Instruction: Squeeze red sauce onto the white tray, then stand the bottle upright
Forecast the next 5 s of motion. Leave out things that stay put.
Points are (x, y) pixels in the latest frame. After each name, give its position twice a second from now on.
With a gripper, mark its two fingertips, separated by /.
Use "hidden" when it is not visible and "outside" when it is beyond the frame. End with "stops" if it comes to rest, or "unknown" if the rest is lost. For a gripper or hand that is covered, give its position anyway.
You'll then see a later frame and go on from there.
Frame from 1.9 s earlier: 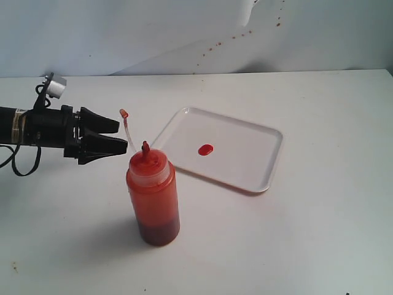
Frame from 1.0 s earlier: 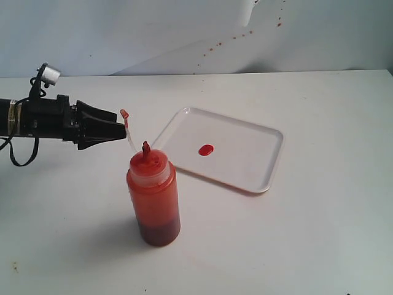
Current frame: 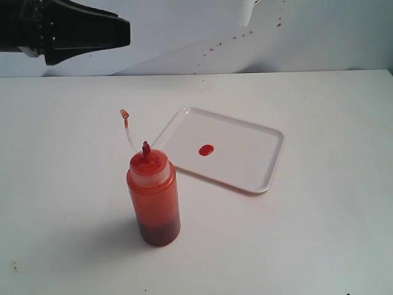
robot's left gripper: (118, 21)/(127, 29) (88, 32)/(103, 50) (18, 58)/(62, 76) outside outside outside outside outside outside outside outside

